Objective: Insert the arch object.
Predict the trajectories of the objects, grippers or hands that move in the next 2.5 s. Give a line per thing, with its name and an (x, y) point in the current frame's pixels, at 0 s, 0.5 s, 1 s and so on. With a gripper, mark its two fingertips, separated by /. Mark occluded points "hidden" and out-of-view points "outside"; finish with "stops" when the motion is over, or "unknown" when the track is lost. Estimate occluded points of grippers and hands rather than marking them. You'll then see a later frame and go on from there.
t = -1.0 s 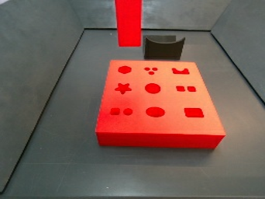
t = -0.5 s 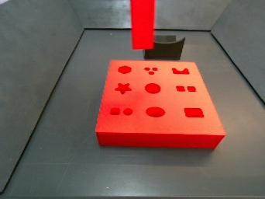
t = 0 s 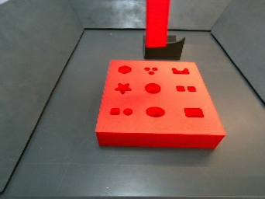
red arch peg: (157, 18) (169, 18) (179, 20) (187, 21) (189, 28) (188, 36)
gripper: outside outside outside outside outside (202, 16)/(183, 17)

